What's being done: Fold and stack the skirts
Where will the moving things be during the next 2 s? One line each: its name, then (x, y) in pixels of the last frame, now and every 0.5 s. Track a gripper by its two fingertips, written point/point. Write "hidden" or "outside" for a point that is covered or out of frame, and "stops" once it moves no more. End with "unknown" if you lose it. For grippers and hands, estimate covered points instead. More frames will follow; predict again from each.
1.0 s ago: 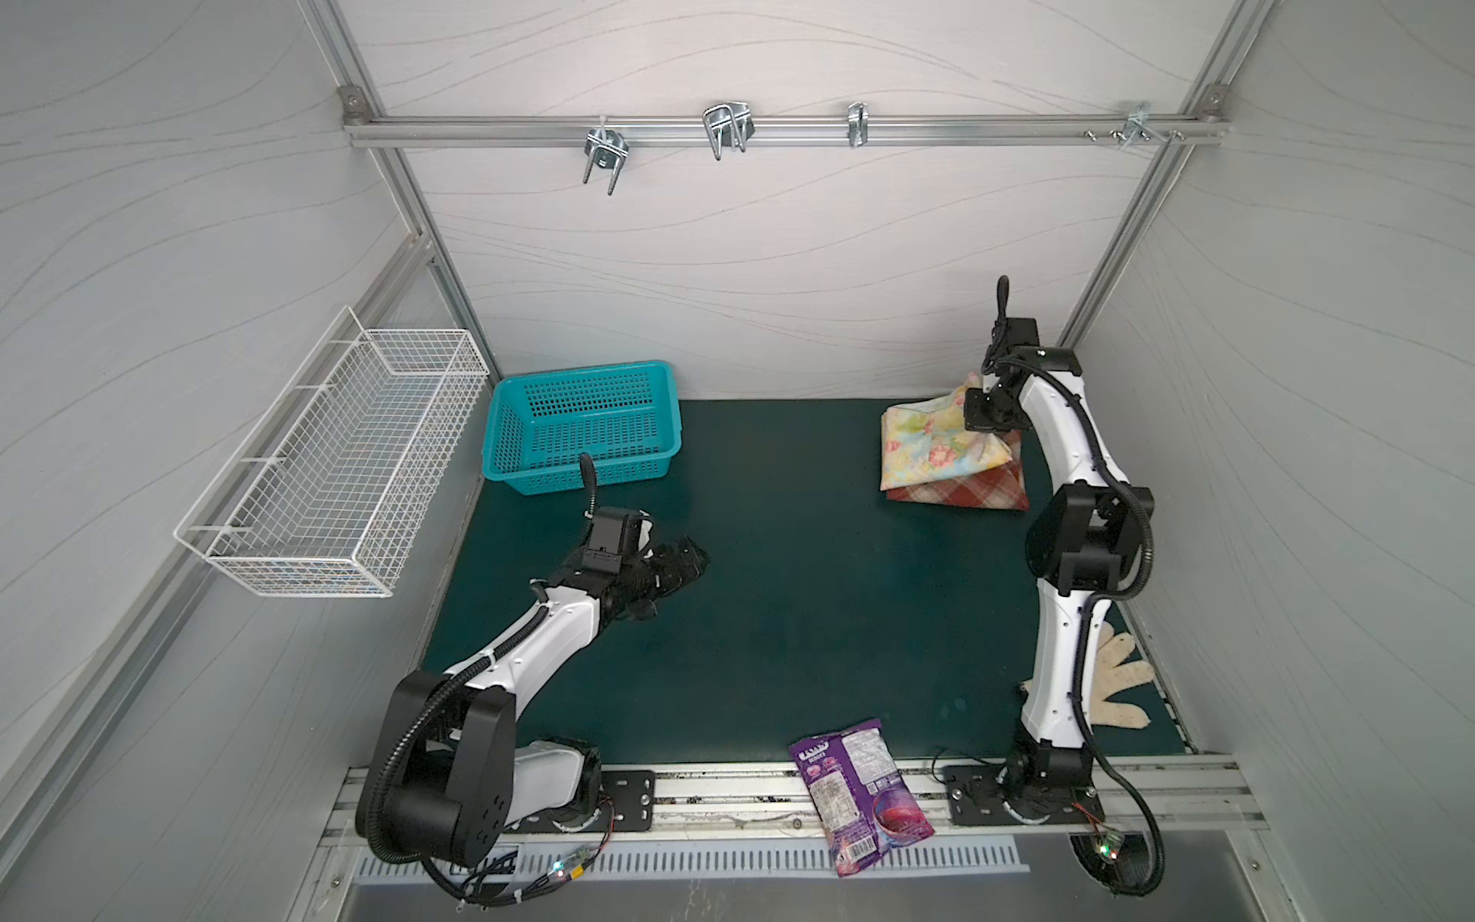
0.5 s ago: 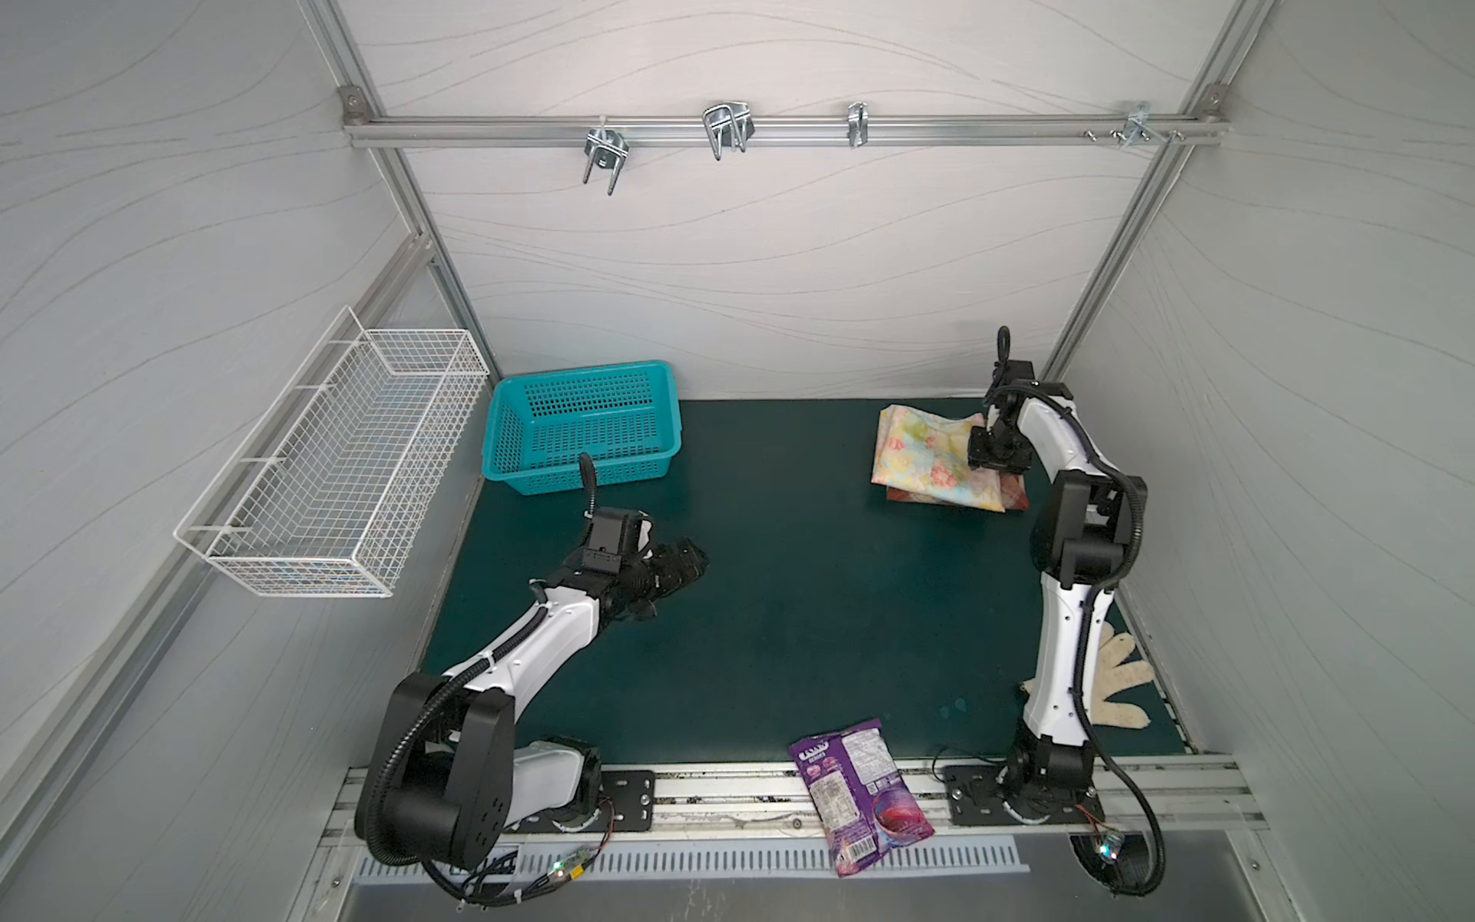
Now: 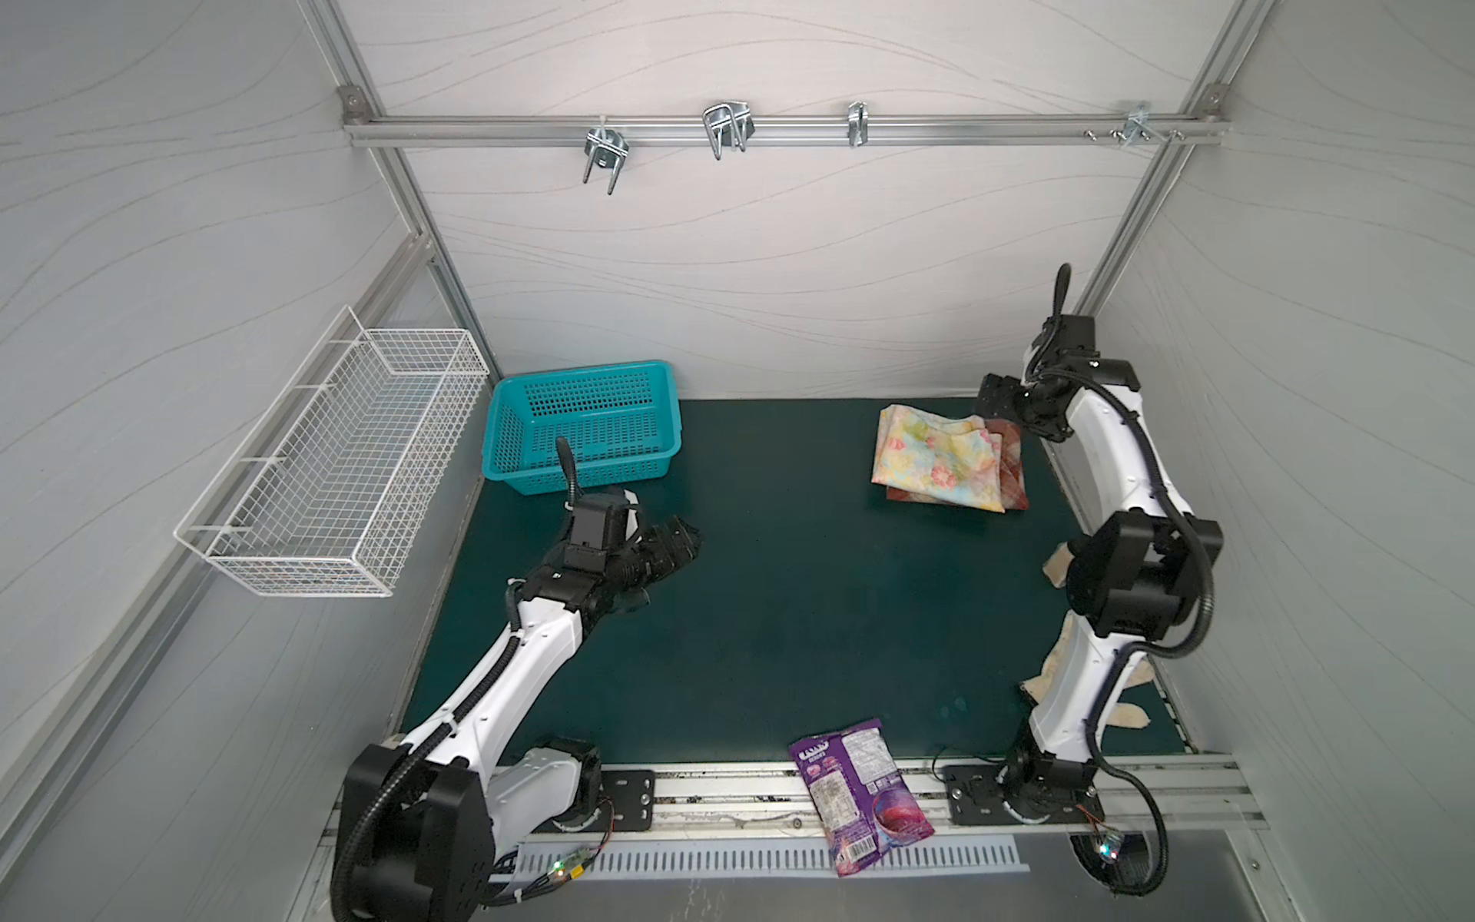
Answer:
left gripper: (680, 526)/(694, 551) (652, 498)/(671, 530) (583, 508)/(600, 517) (553, 513)/(572, 510) (555, 503)/(576, 500)
right gripper: (986, 396)/(996, 413) (980, 396)/(998, 394) (966, 462)/(985, 462) (962, 489)/(981, 489) (972, 489)/(991, 489)

